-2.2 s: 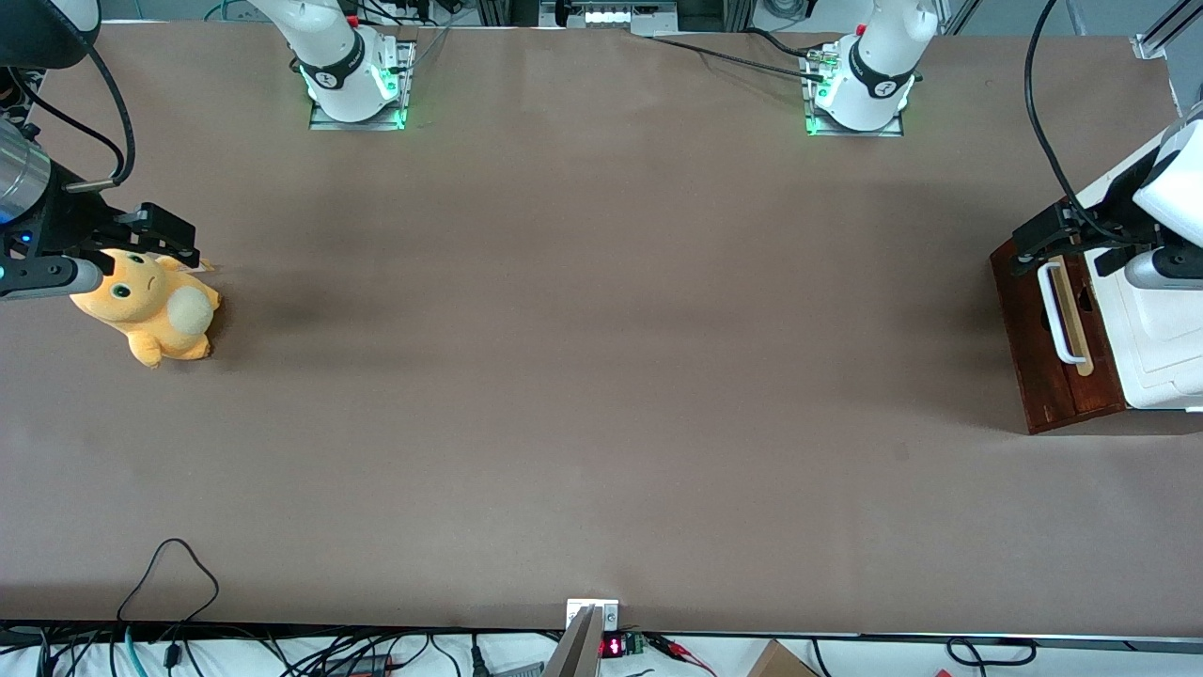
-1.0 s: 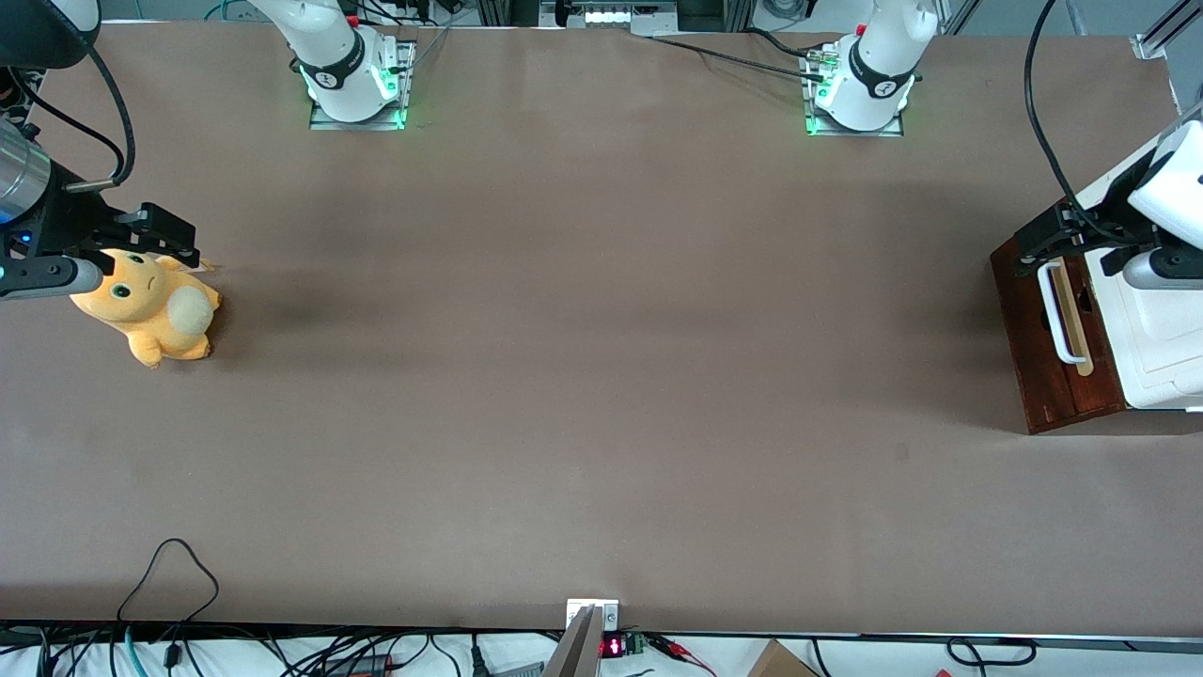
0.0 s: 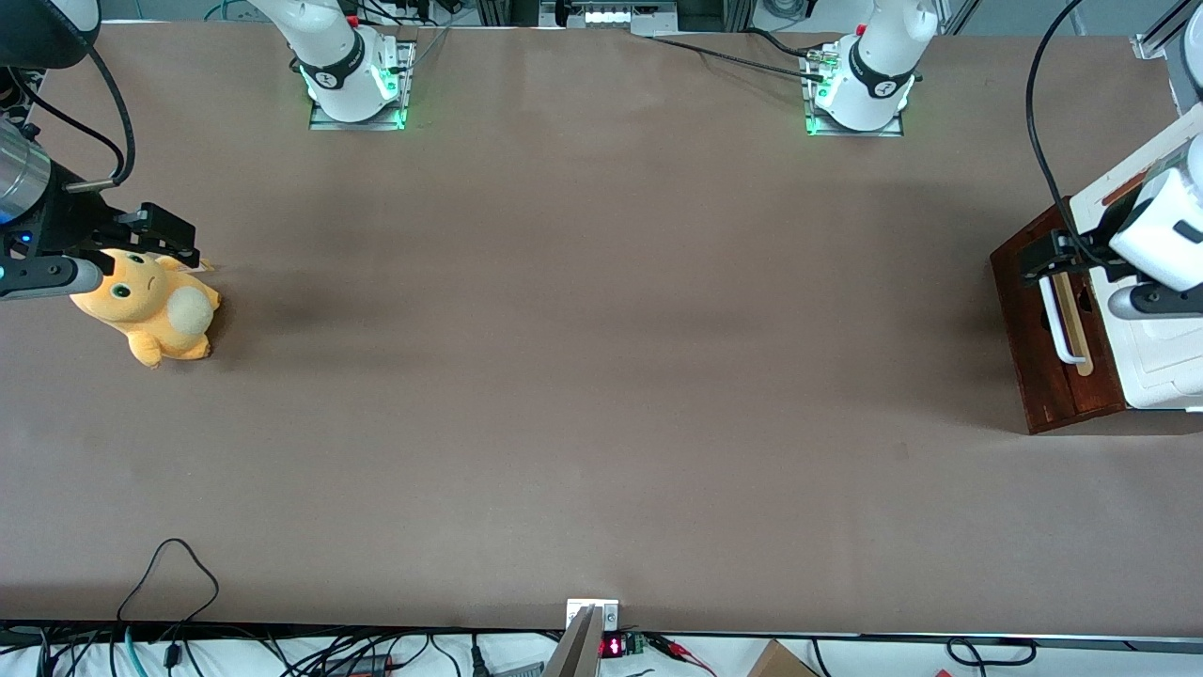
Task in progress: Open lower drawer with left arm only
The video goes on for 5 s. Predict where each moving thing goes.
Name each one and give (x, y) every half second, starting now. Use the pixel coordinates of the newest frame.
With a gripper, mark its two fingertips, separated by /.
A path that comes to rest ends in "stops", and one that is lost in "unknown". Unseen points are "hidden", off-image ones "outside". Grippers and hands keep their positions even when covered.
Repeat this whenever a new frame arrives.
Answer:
gripper: (1023, 280)/(1105, 276) (1020, 292)/(1103, 287) (1004, 310)/(1088, 308) (1000, 319)/(1079, 321) (999, 319)/(1071, 323) (989, 325)/(1049, 328) (1000, 326)/(1050, 329) (1000, 328)/(1047, 323) (998, 323)/(1040, 317) (1017, 322)/(1059, 317) (1024, 318)/(1067, 314)

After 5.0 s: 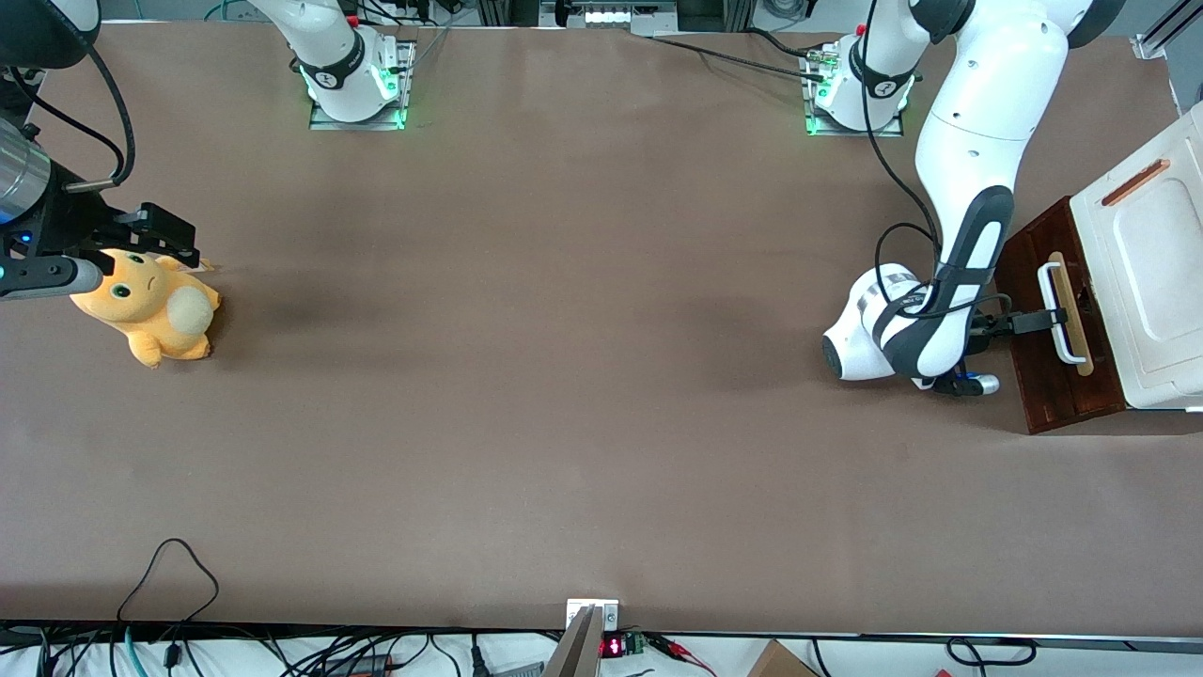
gripper: (1024, 318)/(1067, 314) (1025, 313)/(1066, 311) (1032, 310)/(1074, 308) (1036, 310)/(1075, 308) (1043, 308)/(1079, 306) (1049, 307)/(1078, 305) (1051, 307)/(1077, 305) (1055, 307)/(1075, 305) stops

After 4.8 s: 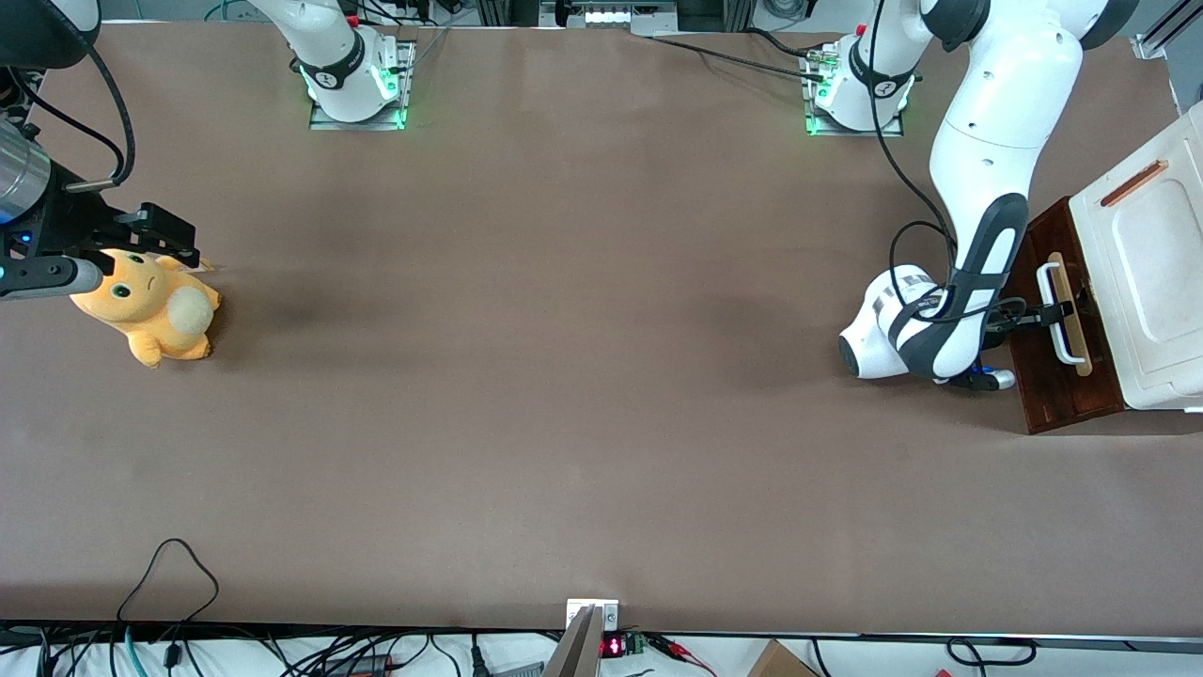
wooden drawer with white handle: (1111, 310) (1111, 310) (1109, 311) (1104, 312) (1100, 312) (1094, 312) (1090, 312) (1083, 312) (1072, 312) (1060, 312) (1049, 312)
gripper: (1063, 307)/(1075, 306) (1063, 307)/(1075, 306) (1061, 307)/(1073, 306) (1056, 309)/(1067, 308) (1052, 310)/(1064, 309) (1046, 311)/(1056, 310) (1042, 311)/(1052, 310) (1035, 312)/(1044, 311) (1023, 312)/(1032, 311) (1011, 311)/(1020, 310) (996, 311)/(1004, 309)

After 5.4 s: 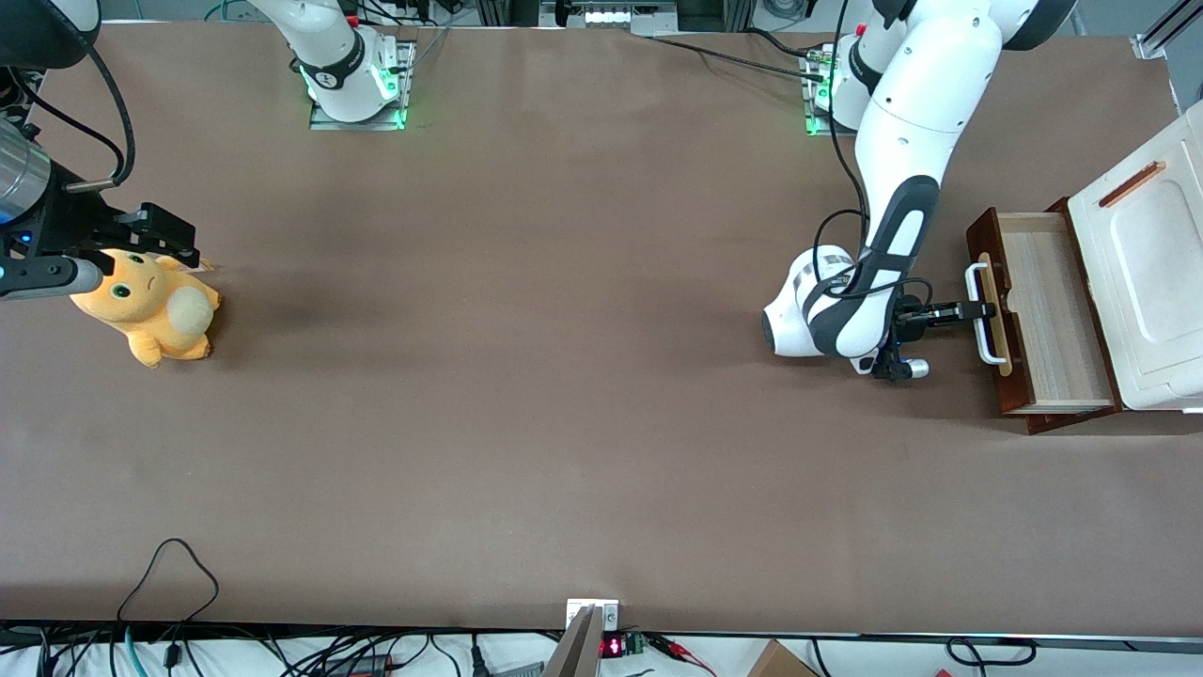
gripper: (989, 310)/(997, 309) (987, 310)/(995, 308) (969, 309)/(990, 306) (958, 310)/(991, 306) (951, 315)/(993, 310) (951, 324)/(1012, 316) (990, 321)/(1065, 309) (1007, 305)/(1080, 293) (975, 308)/(1054, 307) (1018, 297)/(1090, 296) (983, 281)/(1054, 283)

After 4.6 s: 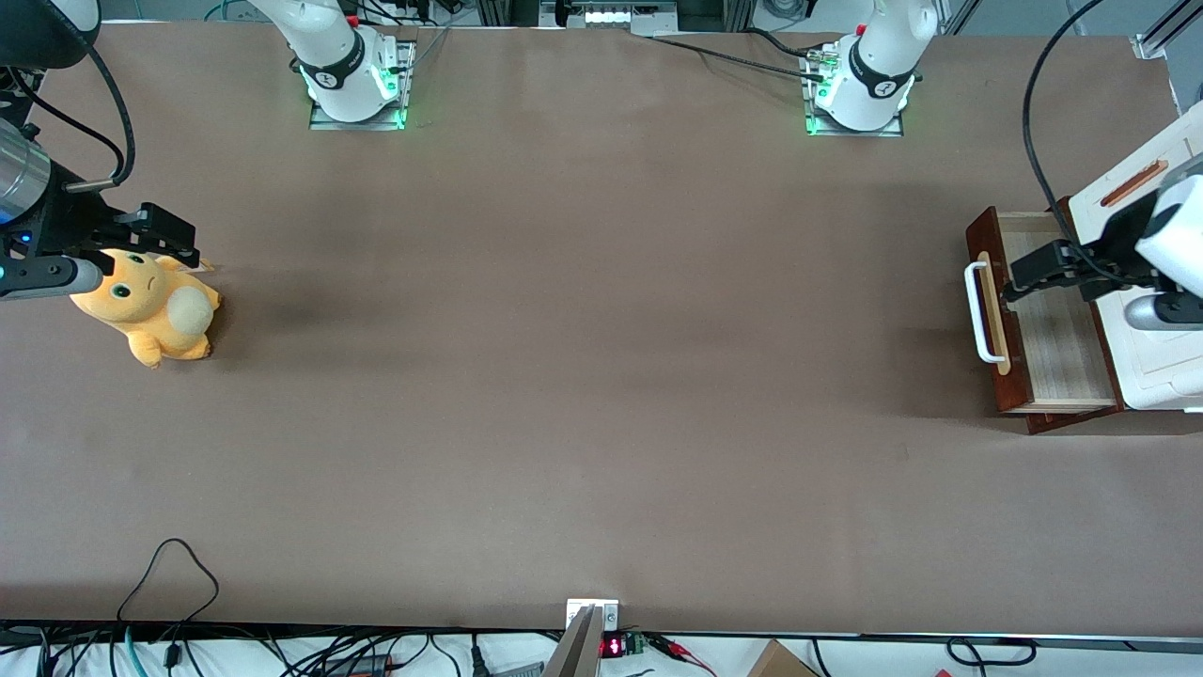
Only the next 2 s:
gripper: (1006, 295)/(1078, 295) (989, 275)/(1061, 278) (1008, 260)/(1084, 261) (1017, 260)/(1097, 260) (1018, 260)/(1097, 260)

